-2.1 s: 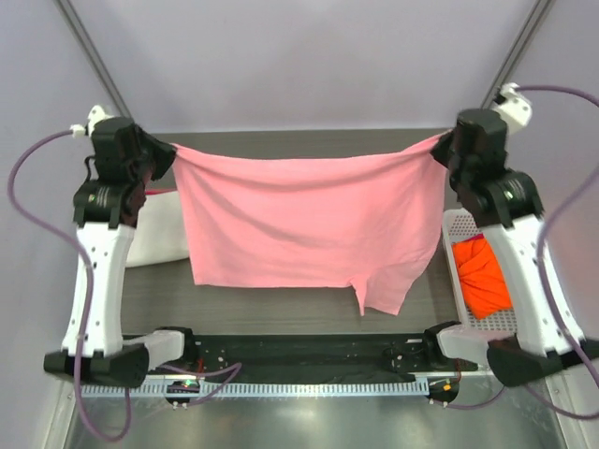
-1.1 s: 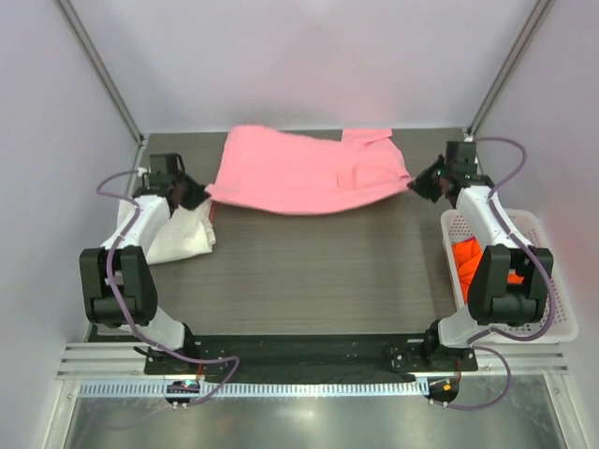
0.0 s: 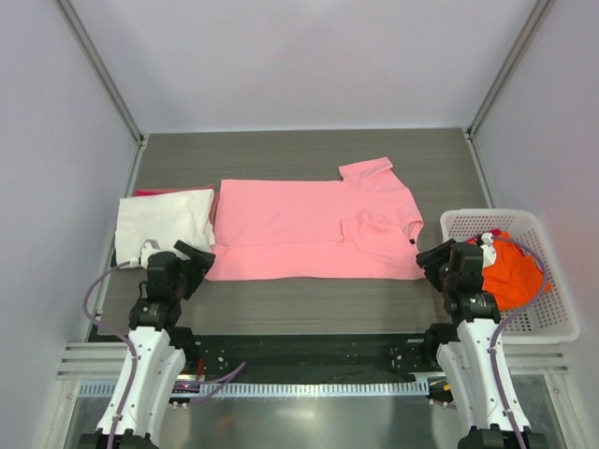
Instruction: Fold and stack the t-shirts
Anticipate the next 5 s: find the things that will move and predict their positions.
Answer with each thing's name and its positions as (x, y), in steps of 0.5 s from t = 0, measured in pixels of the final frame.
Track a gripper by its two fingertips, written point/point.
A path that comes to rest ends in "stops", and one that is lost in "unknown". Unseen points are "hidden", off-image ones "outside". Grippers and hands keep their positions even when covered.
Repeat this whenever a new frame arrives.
robot's left gripper: (198, 277)/(212, 255) (191, 256)/(211, 233) (265, 233)/(292, 225) (329, 220)/(345, 218) (354, 226)/(362, 225) (356, 228)/(362, 228) (356, 231)/(360, 231) (358, 231)/(361, 230) (357, 230)/(359, 230) (356, 230)/(359, 230) (340, 224)/(351, 222)
robot's right gripper: (418, 256)/(428, 269) (410, 226)/(420, 235) (389, 221)/(399, 226) (384, 218)/(395, 224) (373, 223)/(383, 228) (375, 232)/(385, 237) (387, 215)/(396, 219) (385, 222)/(392, 225) (387, 224)/(387, 224) (394, 206)/(395, 206) (392, 198)/(403, 203)

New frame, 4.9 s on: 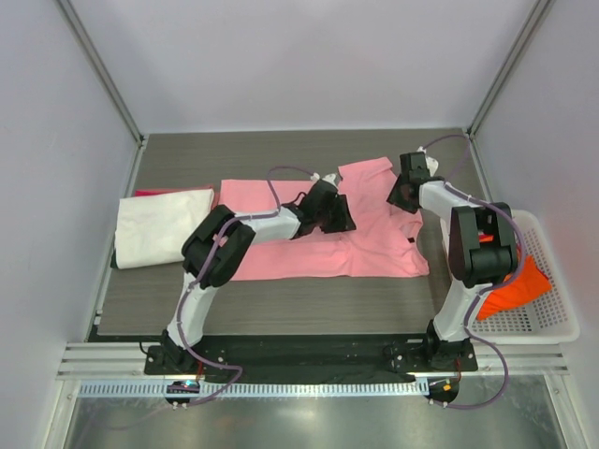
robot's left gripper: (346, 227)/(355, 226) (271, 185)/(296, 173) (227, 186)/(250, 171) (219, 192)/(241, 178) (218, 188)/(234, 176) (229, 175)/(240, 167) (243, 169)/(245, 167) (237, 172)/(244, 167) (231, 176)/(241, 169) (238, 174)/(243, 172) (239, 174)/(239, 174)
robot's right gripper: (393, 202)/(403, 207) (386, 153)/(401, 161) (377, 151)/(387, 156) (382, 161)/(382, 161) (405, 161)/(405, 161) (404, 159)/(404, 159) (401, 160)/(401, 160) stops

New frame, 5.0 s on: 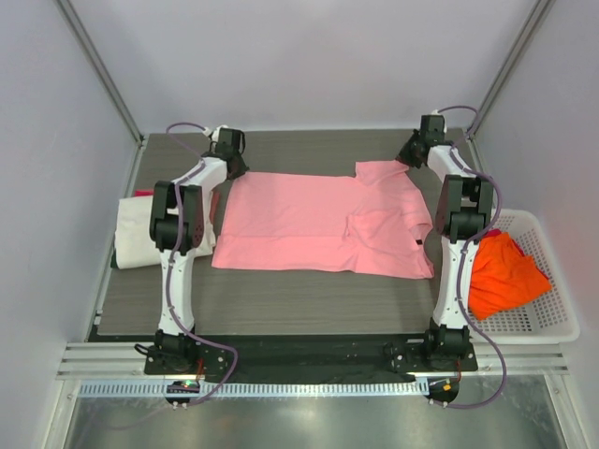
pink t-shirt: (326, 222) (327, 222) (327, 223) (327, 220) (326, 224) (325, 227) (321, 233) (320, 237) stops
robot's left gripper: (239, 174)/(239, 174) (237, 178)/(237, 178) (236, 176)/(236, 176) (237, 171)/(237, 171) (238, 175)/(238, 175) (237, 176)/(237, 176) (235, 187)/(235, 187) (233, 189)/(233, 189) (230, 200)/(231, 199) (223, 200)/(225, 199) (246, 181)/(251, 180)
robot's right gripper: (397, 159)/(397, 159) (404, 147)/(404, 147) (406, 156)/(406, 156) (411, 151)/(411, 151) (414, 156)/(414, 156) (419, 171)/(419, 171) (416, 195)/(416, 195) (417, 217)/(417, 217) (411, 239)/(421, 247) (371, 225)/(382, 229) (349, 206)/(355, 208)

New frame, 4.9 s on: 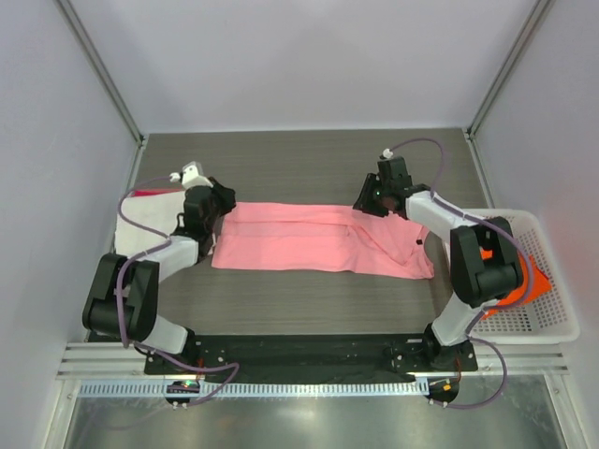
pink t-shirt: (323, 239) (323, 239) (324, 242) (324, 243) (324, 243) (324, 242) (324, 241) (324, 239) (317, 230) (314, 224) (313, 220)
robot's left gripper: (230, 192)/(234, 190) (289, 185)/(294, 184) (313, 199)/(318, 198) (351, 205)/(355, 204) (360, 218)/(364, 217) (361, 216)/(365, 215) (361, 214)/(365, 213) (360, 212)/(365, 211) (347, 199)/(354, 197) (294, 180)/(311, 169) (284, 172)/(308, 164)
robot's right gripper: (354, 208)/(362, 210) (340, 218)/(343, 219) (344, 225)/(350, 226) (376, 218)/(386, 222) (376, 224)/(386, 228) (375, 231)/(375, 231) (359, 247)/(369, 251) (383, 237)/(391, 241) (392, 247)/(405, 255) (374, 232)/(386, 239) (374, 226)/(386, 234)

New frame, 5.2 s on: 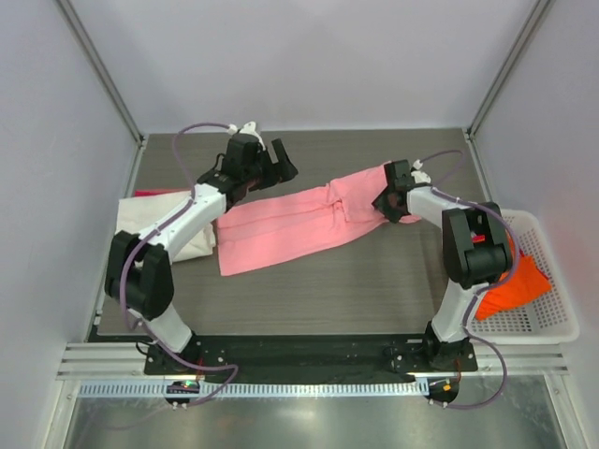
pink t-shirt: (313, 218) (313, 199) (313, 199) (312, 200) (318, 208) (337, 227) (337, 227) (337, 227) (337, 227) (337, 228) (338, 233)
robot's left gripper: (272, 179)/(297, 171) (277, 248)/(300, 254) (278, 266)/(291, 274) (281, 266)/(281, 266) (306, 284)/(306, 284) (363, 305)/(386, 313) (303, 254)/(326, 252) (275, 270)/(290, 266) (278, 286)/(287, 284) (285, 292)/(285, 292) (286, 301)/(286, 301)
robot's right gripper: (379, 209)/(388, 216) (370, 171)/(383, 180) (370, 174)/(382, 183) (370, 172)/(382, 181) (368, 165)/(380, 174) (360, 163)/(374, 170) (372, 168)/(388, 176) (350, 188)/(363, 191) (317, 256)/(320, 256) (297, 276)/(302, 276) (287, 299)/(297, 298)

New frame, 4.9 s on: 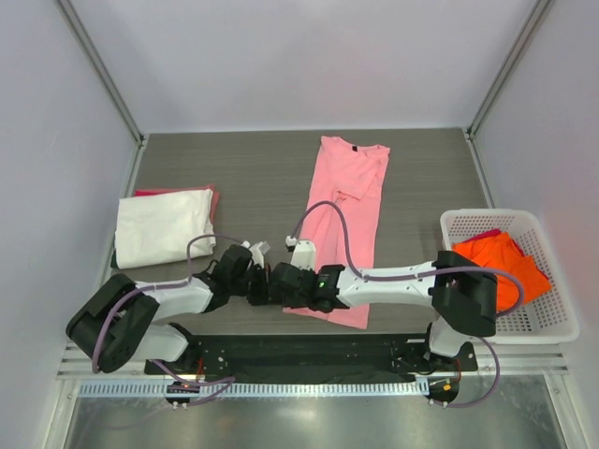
pink t-shirt: (338, 233) (338, 233) (339, 233) (337, 234) (333, 240) (330, 248) (330, 245) (328, 239) stops
robot's left gripper: (286, 301)/(286, 301) (289, 301)/(289, 301) (292, 300)/(292, 300) (287, 302)/(287, 302) (281, 309)/(281, 309) (281, 323)/(281, 323) (282, 316)/(282, 316) (276, 308)/(290, 306) (277, 312)/(288, 310) (279, 313)/(286, 312) (282, 315)/(285, 315)
robot's right gripper: (286, 296)/(295, 295) (297, 302)/(299, 301) (324, 303)/(324, 303) (333, 302)/(350, 305) (348, 232)/(357, 235) (363, 203)/(378, 210) (352, 174)/(362, 178) (361, 201)/(378, 208) (359, 288)/(372, 292) (357, 326)/(369, 328) (358, 327)/(358, 327)

